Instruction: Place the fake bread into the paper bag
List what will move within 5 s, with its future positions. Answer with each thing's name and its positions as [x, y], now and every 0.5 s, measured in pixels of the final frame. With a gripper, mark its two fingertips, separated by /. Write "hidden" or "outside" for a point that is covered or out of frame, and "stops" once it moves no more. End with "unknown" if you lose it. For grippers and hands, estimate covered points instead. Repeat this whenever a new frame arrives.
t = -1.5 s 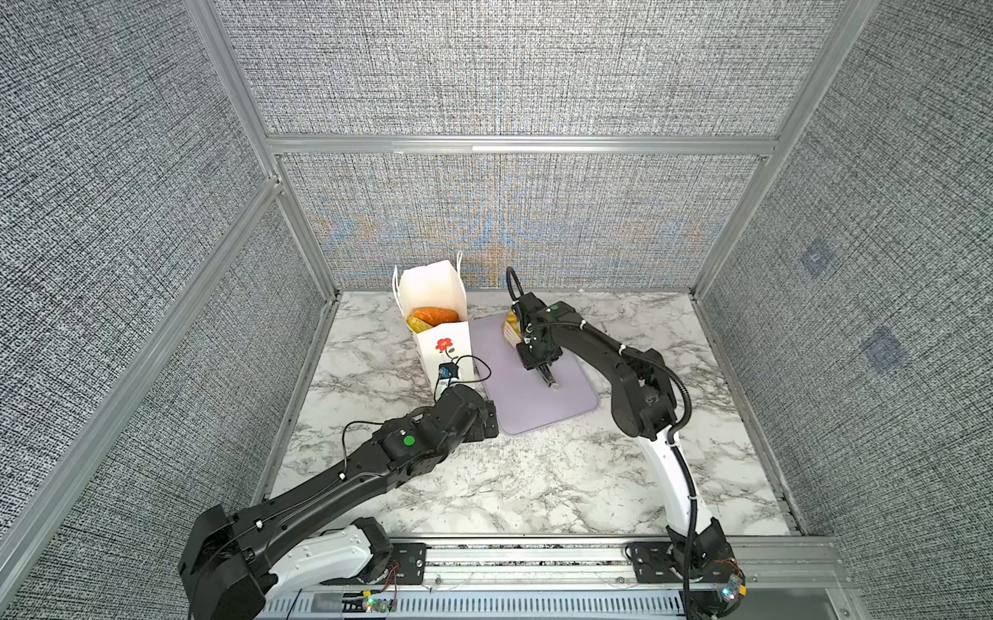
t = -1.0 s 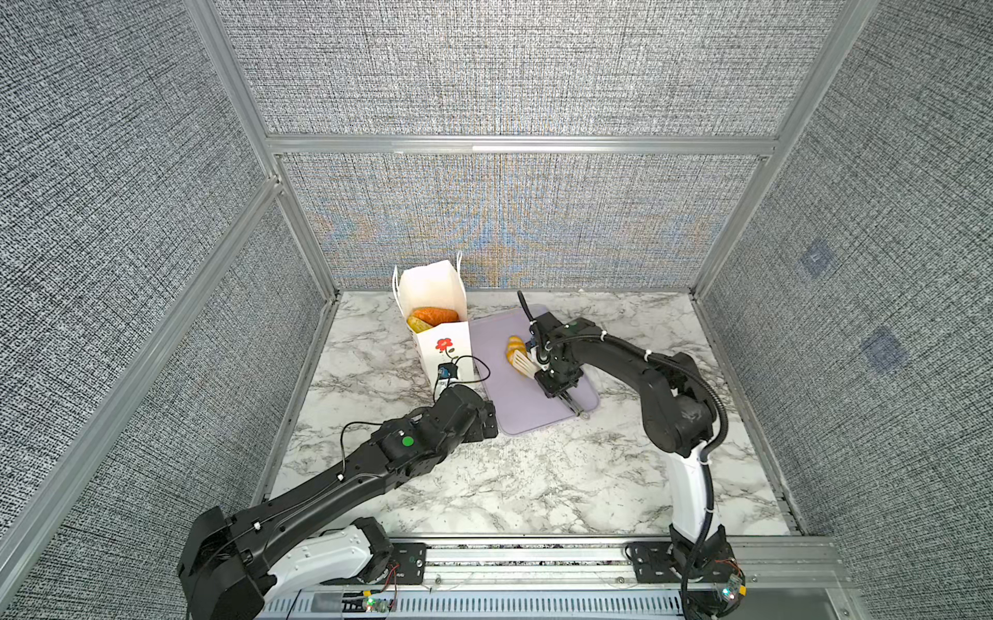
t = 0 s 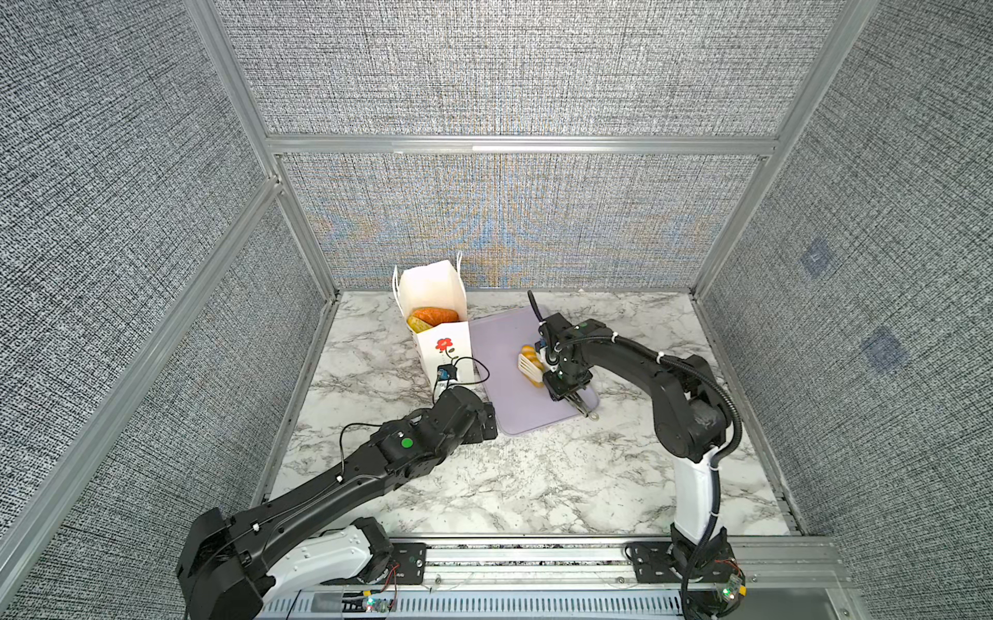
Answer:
golden fake bread: [532, 363] [532, 363] [532, 364] [532, 361] [531, 347] [524, 319] [495, 299] [453, 294] [436, 288] [434, 291] [435, 304]
metal tongs with white tips: [559, 384] [561, 387] [563, 389] [563, 386] [560, 374] [555, 349] [538, 339] [500, 336] [479, 330] [475, 322] [491, 322]
left gripper: [434, 389]/[486, 391] [432, 391]/[483, 391] [429, 392]/[481, 392] [422, 391]/[475, 391] [414, 386]/[469, 384] [425, 370]/[479, 369] [425, 360]/[481, 358] [403, 364]/[460, 360] [389, 370]/[446, 367] stops
right gripper: [559, 394]/[573, 386] [561, 394]/[573, 387] [563, 395]/[573, 389] [563, 393]/[572, 387] [562, 381]/[571, 375] [557, 358]/[568, 352] [540, 350]/[551, 343] [501, 347]/[512, 339] [481, 341]/[492, 333] [476, 336]/[489, 327] [489, 338]/[507, 327]

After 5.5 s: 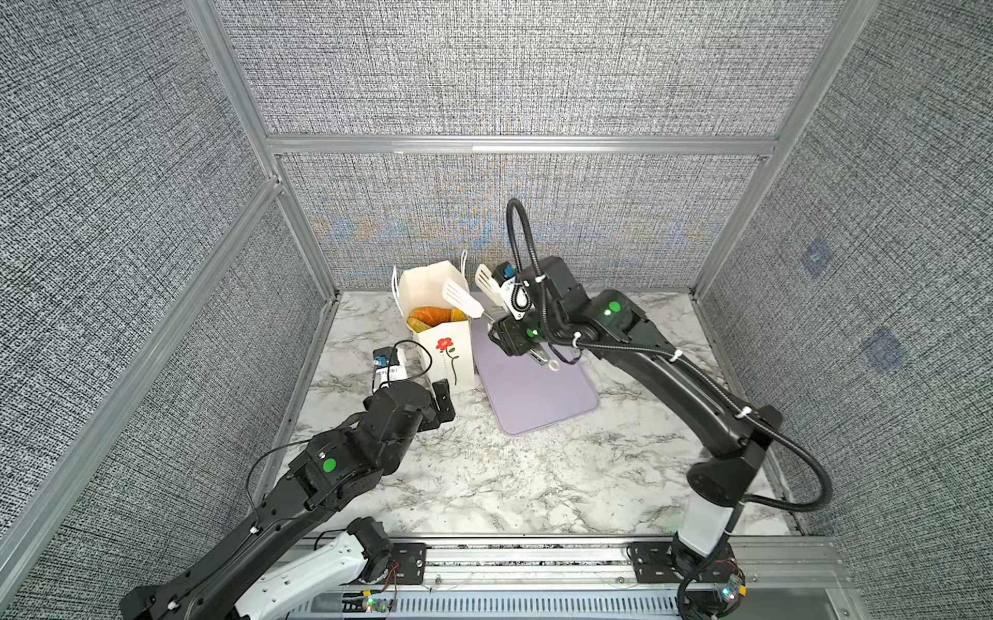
metal tongs with white tips: [507, 322] [591, 340] [635, 357] [630, 366] [622, 367] [621, 382] stops
left gripper: [383, 377]/[442, 375] [387, 380]/[444, 378] [388, 381]/[445, 380] [386, 383]/[444, 381] [383, 386]/[442, 384] [385, 387]/[442, 386] [382, 389]/[440, 387] [374, 393]/[432, 391] [359, 395]/[415, 388] [344, 396]/[398, 385] [344, 391]/[391, 382]
right gripper: [503, 339]/[524, 327] [585, 354]/[609, 348] [625, 367]/[652, 366] [621, 377]/[647, 374] [613, 378]/[639, 375] [609, 386]/[646, 384] [624, 391]/[662, 390] [640, 389]/[682, 390] [638, 378]/[681, 382] stops

